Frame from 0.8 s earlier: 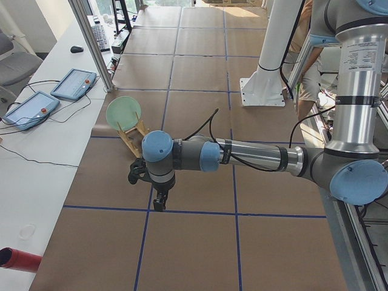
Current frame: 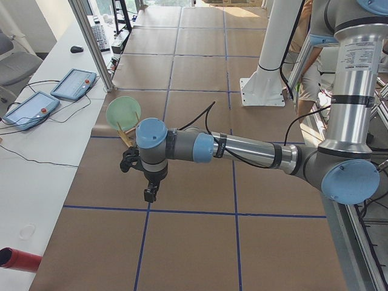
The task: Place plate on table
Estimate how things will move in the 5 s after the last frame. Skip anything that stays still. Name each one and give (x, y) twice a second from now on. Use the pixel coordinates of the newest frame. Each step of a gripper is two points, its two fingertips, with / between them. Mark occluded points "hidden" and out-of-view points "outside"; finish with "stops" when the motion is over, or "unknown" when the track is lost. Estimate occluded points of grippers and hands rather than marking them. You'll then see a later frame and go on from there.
light green plate: (123, 113) (123, 113) (123, 113) (123, 113) (123, 113) (123, 113) (122, 109) (119, 98) (127, 87) (147, 80) (166, 86)
black robot gripper: (149, 202)/(152, 200) (141, 174)/(144, 171) (133, 145)/(136, 143) (126, 124)/(129, 121) (119, 117)/(122, 115) (116, 114)/(119, 111) (115, 111)/(117, 108) (112, 100)/(115, 98) (120, 84)/(122, 82) (140, 69)/(142, 68) (160, 74)/(161, 72)

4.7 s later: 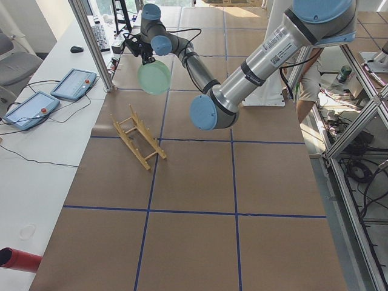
light green plate: (154, 78) (174, 91) (195, 105) (201, 111) stops
black robot gripper: (148, 64)/(150, 62) (168, 81)/(169, 79) (188, 98)/(188, 96) (192, 102)/(192, 99) (187, 97)/(187, 94) (178, 114)/(179, 112) (164, 161)/(166, 158) (150, 208)/(153, 205) (147, 216)/(150, 214) (148, 213)/(151, 211) (149, 210)/(152, 208)

